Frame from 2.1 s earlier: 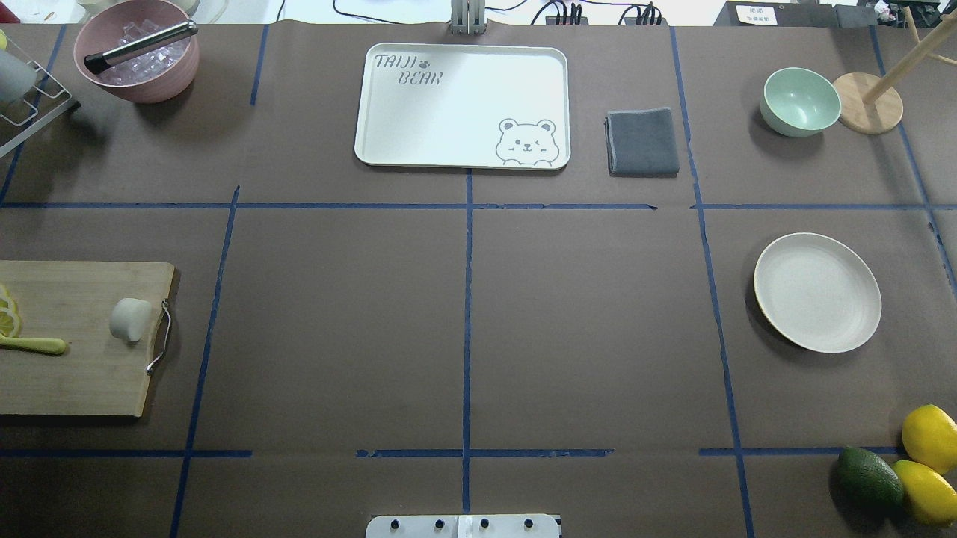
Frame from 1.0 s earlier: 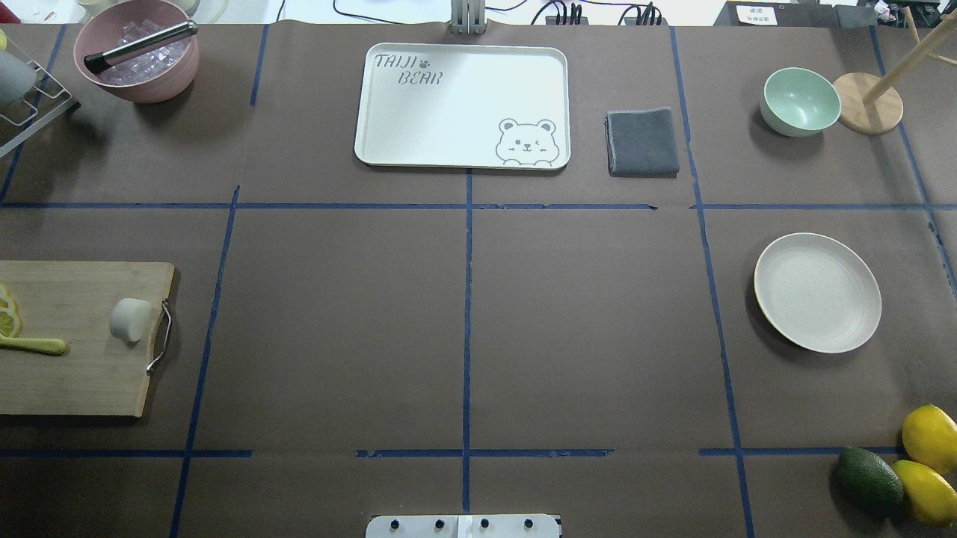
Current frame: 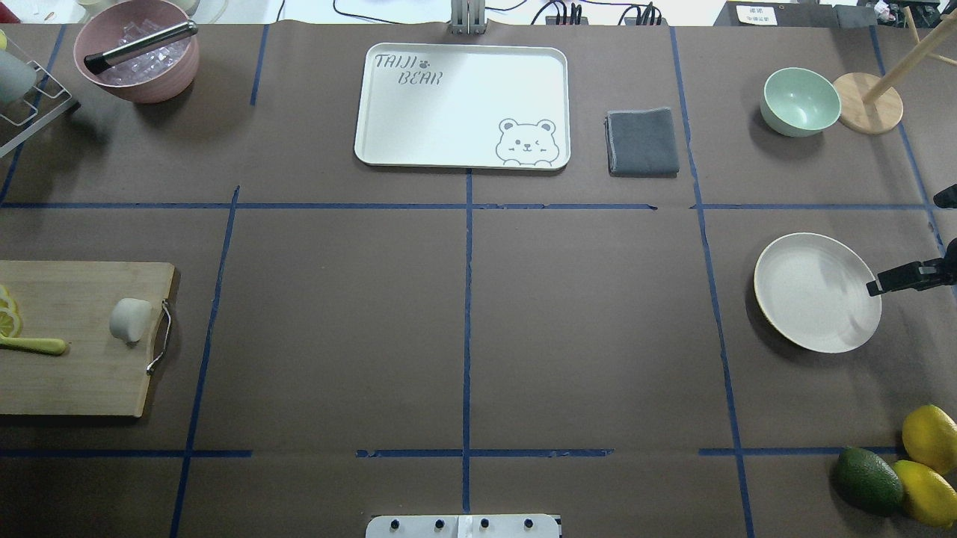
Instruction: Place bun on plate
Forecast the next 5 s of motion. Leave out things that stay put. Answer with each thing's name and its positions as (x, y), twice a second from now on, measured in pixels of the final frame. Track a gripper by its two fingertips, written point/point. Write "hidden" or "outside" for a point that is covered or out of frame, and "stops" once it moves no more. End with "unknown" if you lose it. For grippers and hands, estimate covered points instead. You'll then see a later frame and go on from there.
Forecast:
round white plate: (816, 293) (816, 293) (812, 292) (766, 276) (693, 271) (580, 283) (467, 295) (457, 298) stops
robot's right gripper: (871, 289)/(915, 285) (852, 292)/(893, 288) (853, 291)/(874, 289) (837, 274)/(839, 274) (729, 240)/(731, 239) (571, 263)/(573, 263) (517, 289)/(520, 289) (518, 295)/(526, 295) (509, 285)/(548, 288) (571, 249)/(625, 250) (744, 219)/(799, 208)

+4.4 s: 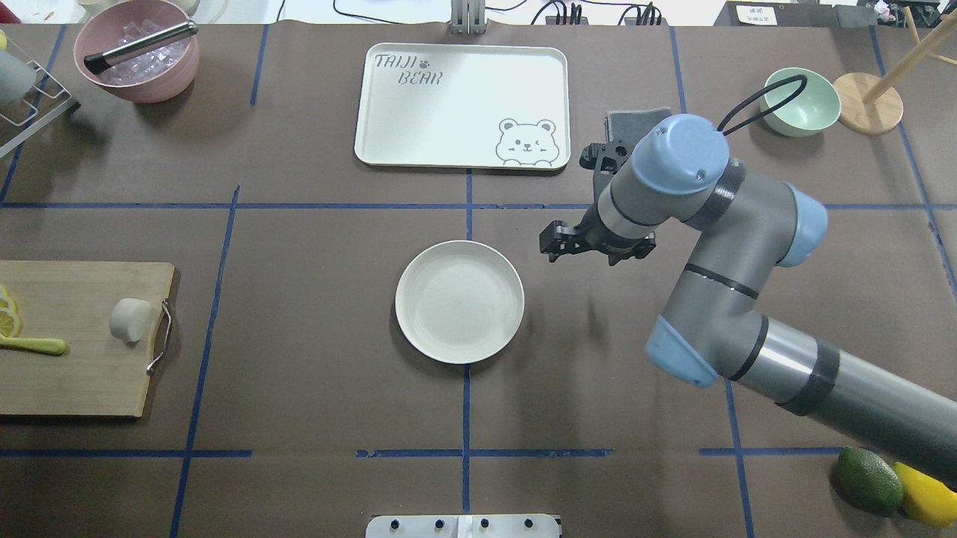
robot's left gripper: outside outside outside outside outside outside outside outside (28, 265)/(89, 272) (93, 301)/(148, 310) (101, 308)/(155, 319)
robot's right gripper: (556, 255)/(610, 258) (716, 221)/(772, 211) (930, 222)/outside outside outside stops

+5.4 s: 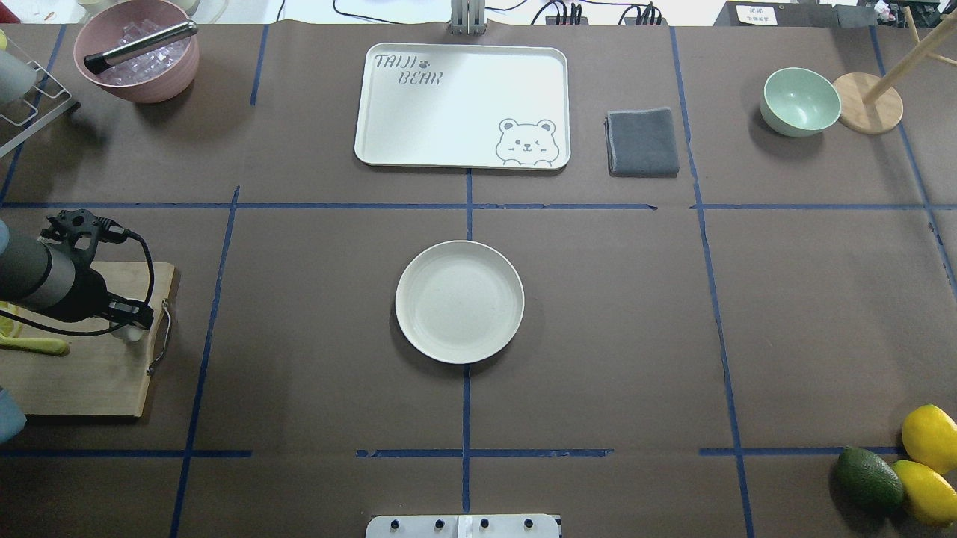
white steamed bun: (130, 320) (134, 319) (160, 313) (325, 323) (417, 316) (470, 311) stops
robot's left gripper: (116, 315)/(150, 322) (132, 315)/(151, 319) (183, 299)/(204, 302) (326, 324)/(348, 322) (418, 318)/(439, 314) (457, 312)/(478, 308) (457, 311)/(488, 305) (428, 303)/(484, 294) (280, 292)/(343, 301) (42, 252)/(103, 277) outside

